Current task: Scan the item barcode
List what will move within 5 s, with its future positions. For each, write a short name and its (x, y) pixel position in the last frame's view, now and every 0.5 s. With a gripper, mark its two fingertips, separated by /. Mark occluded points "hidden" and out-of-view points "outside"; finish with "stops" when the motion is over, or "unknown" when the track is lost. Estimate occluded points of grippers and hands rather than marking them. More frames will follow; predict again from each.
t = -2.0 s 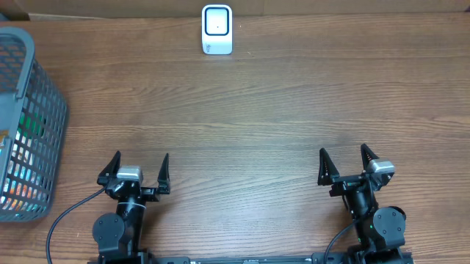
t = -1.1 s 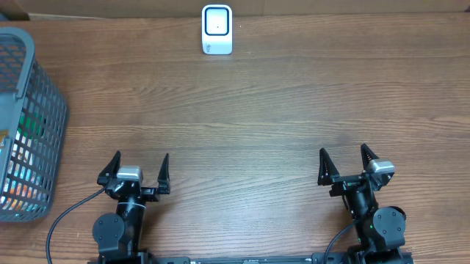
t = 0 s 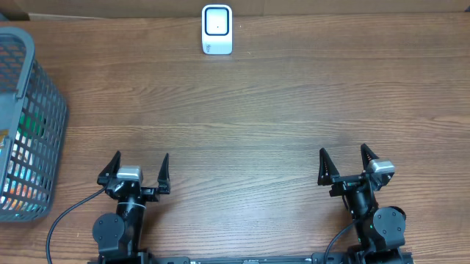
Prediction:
robot's left gripper: (120, 152)/(160, 154) (122, 153)/(161, 154) (111, 146)/(153, 145) (107, 108)/(149, 102) (117, 87)/(149, 79) outside/(20, 55) outside outside/(8, 90) (20, 142)/(39, 117) stops

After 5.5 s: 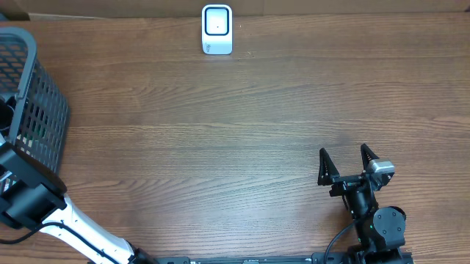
jar with green lid: (32, 131) (19, 116) (5, 97) (9, 49) (86, 13) (147, 81) (158, 134) (155, 139) stops
robot's left gripper: (25, 142)/(43, 121) (30, 142)/(43, 126) outside/(9, 92) outside (64, 22)/(85, 10) (133, 84)/(154, 77) (145, 131)/(164, 127) (137, 143)/(167, 134) (119, 106)/(157, 93) outside/(5, 69) outside

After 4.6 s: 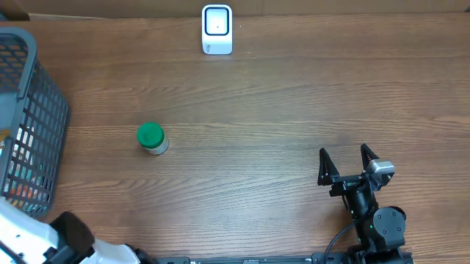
small orange and white packet: (20, 192) (20, 192) (20, 192) (20, 192) (18, 187) (8, 159) (27, 101) (107, 91) (213, 120) (239, 123) (244, 123)
robot's left gripper: outside outside outside/(7, 171) (17, 211)/(32, 184) (25, 197)/(26, 196) outside outside (146, 71)/(148, 70) (208, 110)/(215, 110) (189, 129)/(223, 126) (98, 69)/(139, 53)

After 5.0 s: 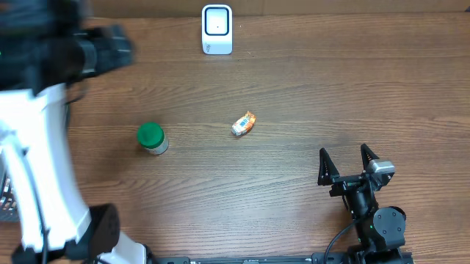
teal packet: hidden hidden (29, 176) (29, 176) (29, 176) (29, 176) (29, 176) (30, 177) (32, 181) (31, 185) (31, 187)
robot's left gripper: (85, 69)/(126, 50) outside outside outside/(18, 148) (19, 196)/(40, 163) (25, 194)/(42, 170) (31, 180)/(31, 179) outside (22, 186)/(36, 165) (25, 201)/(44, 174) (36, 187)/(36, 186)

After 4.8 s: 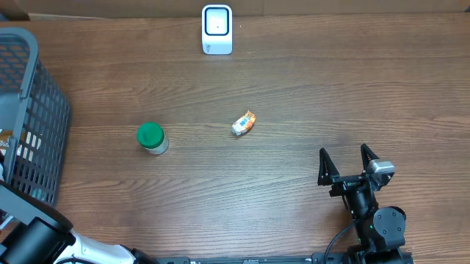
teal packet: (31, 187) hidden hidden (141, 97) (198, 136) (217, 141) stops
robot's left gripper: (32, 187)/(33, 187) (15, 163)/(16, 162) outside (132, 65)/(132, 65) (200, 121)/(201, 121) (183, 118)/(214, 105) (43, 70)/(78, 39) outside outside/(5, 133) outside/(23, 138) (0, 168)/(34, 146)

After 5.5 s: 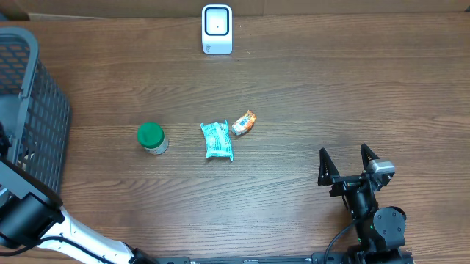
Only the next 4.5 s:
white and brown snack pouch: (13, 164) (13, 164) (11, 161) (6, 145) (1, 129) (0, 114) (15, 65) (128, 66) (197, 107) (204, 131)
robot's left gripper: outside/(28, 152) (9, 166)/(16, 162) (12, 165)/(15, 164) (3, 135)/(7, 133) outside outside outside (129, 44)/(133, 42) (207, 91)/(210, 89) (213, 111)/(219, 107)

